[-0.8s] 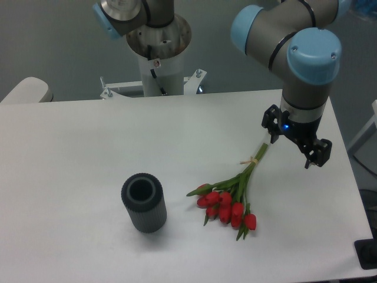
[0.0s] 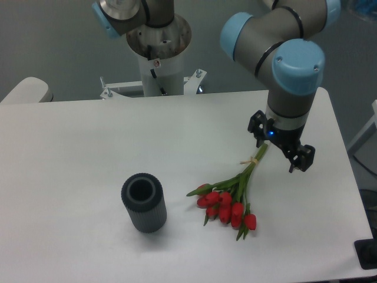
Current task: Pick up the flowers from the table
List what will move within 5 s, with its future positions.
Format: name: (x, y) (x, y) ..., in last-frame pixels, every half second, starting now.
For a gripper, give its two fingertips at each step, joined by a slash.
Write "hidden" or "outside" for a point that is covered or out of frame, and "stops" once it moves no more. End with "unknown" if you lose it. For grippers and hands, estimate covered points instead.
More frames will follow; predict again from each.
gripper: (292, 167)/(263, 144) (274, 170)/(243, 151) (263, 177)/(231, 161) (269, 182)/(240, 165) (261, 181)/(233, 165) (254, 181)/(228, 165) (253, 184)/(227, 168) (250, 186)/(224, 171) (246, 189)/(221, 173) (241, 193)/(224, 183) (237, 192)/(229, 187)

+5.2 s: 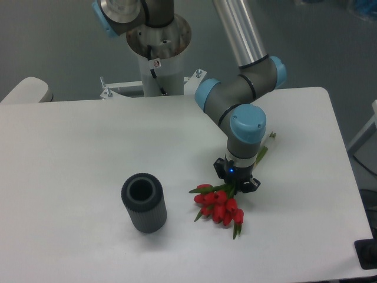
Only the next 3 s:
red tulip bouquet: (227, 195) (233, 203) (231, 206) (232, 206) (255, 193) (268, 185) (271, 183)
gripper: (237, 192)/(230, 187) (245, 197)/(238, 193) (248, 213)/(239, 208) (243, 210)/(233, 205) (259, 202)/(248, 196) (267, 197)/(256, 191) (267, 196)/(256, 191)

